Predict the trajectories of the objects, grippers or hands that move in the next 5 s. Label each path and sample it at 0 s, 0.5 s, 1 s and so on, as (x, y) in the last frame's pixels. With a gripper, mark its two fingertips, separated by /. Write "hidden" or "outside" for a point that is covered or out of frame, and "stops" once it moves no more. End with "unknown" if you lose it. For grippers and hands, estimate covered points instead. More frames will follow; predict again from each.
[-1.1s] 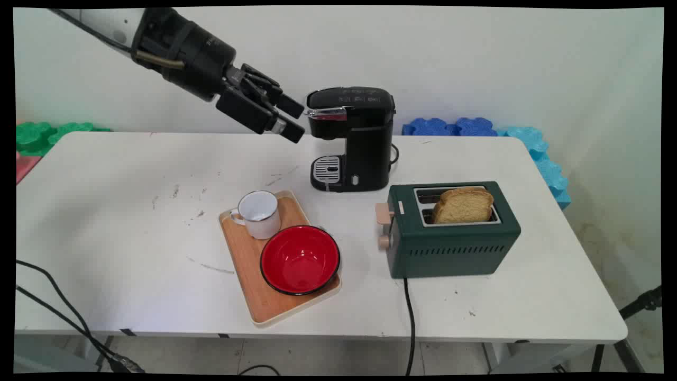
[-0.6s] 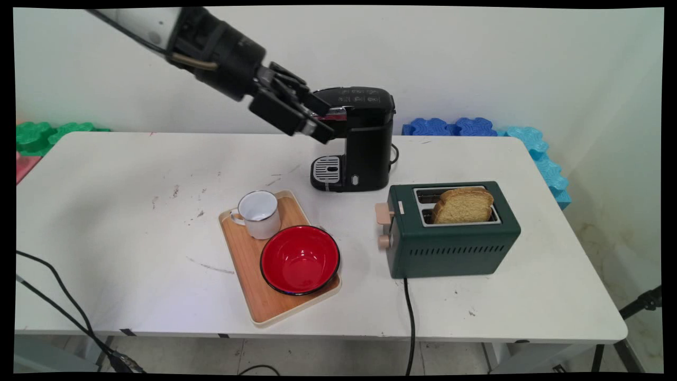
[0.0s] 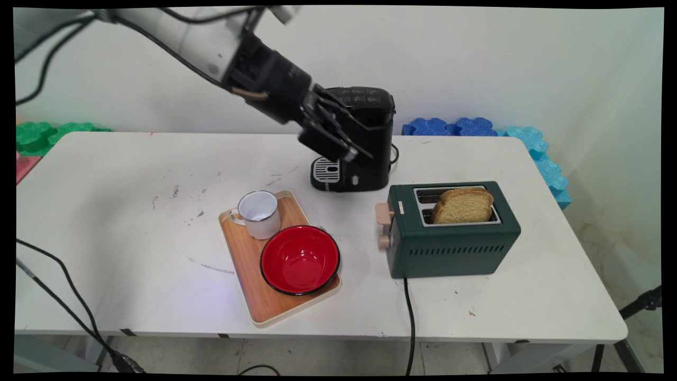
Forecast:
black robot gripper: (371, 133)/(369, 162) (386, 168)/(382, 179) (388, 191)/(385, 195) (389, 200)/(385, 204) (389, 203)/(385, 207) (388, 207)/(384, 211) (386, 212)/(382, 216) (384, 216)/(380, 221) (383, 219)/(379, 223) stops

